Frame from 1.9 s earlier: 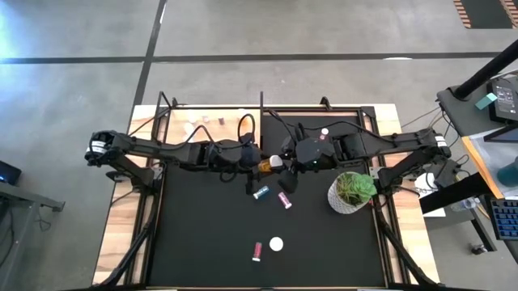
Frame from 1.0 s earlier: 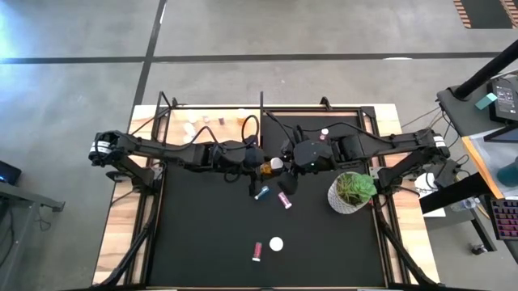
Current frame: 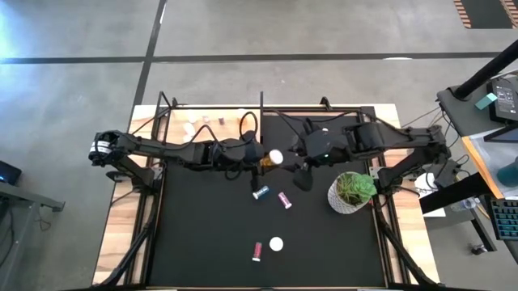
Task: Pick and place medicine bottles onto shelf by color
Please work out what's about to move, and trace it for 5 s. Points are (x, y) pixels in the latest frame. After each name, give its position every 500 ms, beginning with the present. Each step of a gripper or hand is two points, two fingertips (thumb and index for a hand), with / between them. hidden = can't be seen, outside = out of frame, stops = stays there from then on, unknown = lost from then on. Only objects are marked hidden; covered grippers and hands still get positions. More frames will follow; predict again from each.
orange pill bottle with white cap: (271, 158) (261, 141) (242, 127) (238, 132) (239, 135) (242, 137) (241, 137) (238, 137) stops
left gripper: (271, 155)/(273, 167) (261, 140)/(266, 149) (244, 123)/(252, 130) (238, 127)/(248, 133) (240, 130)/(249, 136) (243, 133)/(253, 139) (241, 134)/(250, 138) (238, 134)/(247, 138) (235, 138)/(245, 142) stops
right gripper: (281, 152)/(278, 167) (309, 133)/(303, 151) (316, 141)/(312, 155) (325, 142)/(320, 156) (329, 143)/(325, 156) (333, 145)/(329, 157) stops
human hand: outside outside outside outside outside outside (453, 21)/(451, 30) (447, 14)/(446, 23) (408, 4)/(404, 10) outside outside

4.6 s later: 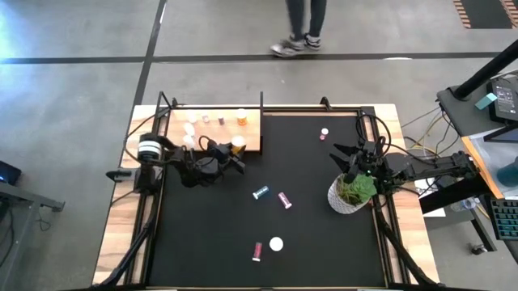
left gripper: (236, 141)/(246, 145) (235, 137)/(246, 141) (234, 134)/(247, 136) (234, 133)/(247, 135) (231, 134)/(245, 135) (230, 134)/(246, 135) (230, 134)/(247, 136) (229, 133)/(248, 136) (229, 137)/(245, 143) (230, 141)/(242, 149) (233, 146)/(244, 154)

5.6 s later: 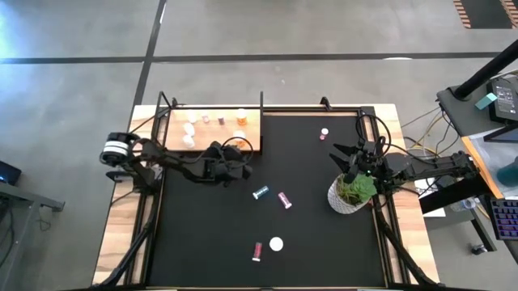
orange pill bottle with white cap: (240, 139) (241, 135) (242, 134) (243, 135) (244, 136) (244, 134) (243, 130) stops
left gripper: (241, 149)/(253, 152) (238, 138)/(248, 142) (238, 136)/(248, 140) (239, 136)/(248, 140) (239, 138)/(249, 143) (240, 137)/(252, 145) (242, 133)/(252, 142) (246, 134)/(255, 144) (252, 142)/(260, 154) (260, 155)/(264, 169) (267, 171)/(268, 185)

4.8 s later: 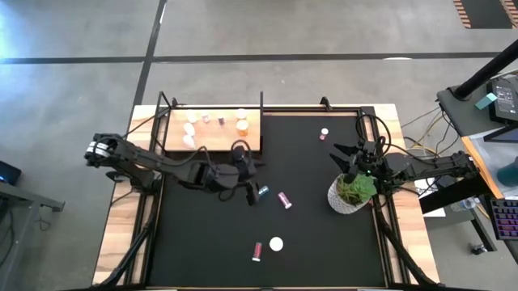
small pink bottle with white cap: (285, 200) (285, 200) (285, 200) (285, 200) (285, 200) (285, 200) (285, 200) (286, 200) (286, 200) (286, 199) (300, 181)
left gripper: (265, 164)/(266, 179) (271, 180)/(271, 195) (283, 189)/(280, 204) (286, 191)/(279, 205) (287, 193)/(278, 205) (286, 193)/(278, 203) (285, 194)/(278, 202) (284, 195)/(279, 202) (284, 195)/(280, 202) (285, 194)/(281, 201) (298, 177)/(297, 184)

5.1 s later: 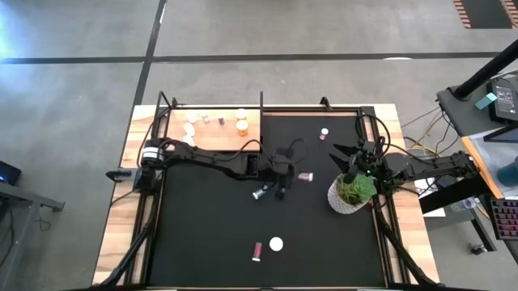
small pink bottle with white cap: (303, 176) (317, 158) (321, 150) (322, 148) (323, 148) (324, 147) (324, 147) (324, 146) (325, 148) (326, 149) (332, 154)
left gripper: (301, 172)/(300, 179) (314, 155)/(316, 163) (317, 148)/(321, 156) (319, 147)/(323, 155) (320, 147)/(324, 155) (321, 147)/(325, 154) (321, 147)/(325, 154) (321, 146)/(325, 154) (322, 146)/(325, 155) (322, 146)/(325, 157) (320, 155)/(324, 166)
right gripper: (333, 144)/(329, 154) (333, 144)/(330, 152) (335, 144)/(336, 152) (333, 145)/(333, 154) (327, 147)/(322, 158) (323, 147)/(316, 161) (327, 145)/(323, 157) (325, 145)/(321, 153) (324, 147)/(322, 152) (324, 147)/(322, 153) (329, 151)/(327, 156)

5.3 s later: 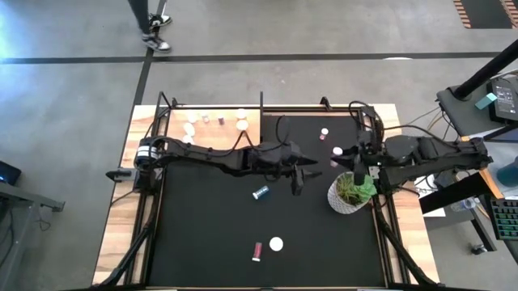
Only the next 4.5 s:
small pink bottle with white cap: (336, 157) (328, 174) (321, 172) (320, 173) (318, 173) (318, 173) (319, 172) (319, 170) (295, 145) (243, 128)
left gripper: (318, 162)/(322, 173) (317, 159)/(321, 171) (317, 165)/(320, 177) (318, 165)/(320, 177) (319, 166)/(320, 178) (320, 168)/(320, 176) (321, 168)/(321, 175) (320, 166)/(319, 173) (295, 141)/(295, 148) (243, 124)/(244, 132)
right gripper: (332, 154)/(330, 159) (325, 171)/(324, 178) (318, 170)/(317, 177) (316, 170)/(316, 177) (315, 170)/(315, 177) (315, 170)/(315, 177) (317, 167)/(316, 180) (329, 167)/(327, 182) (341, 162)/(340, 175) (342, 161)/(341, 175)

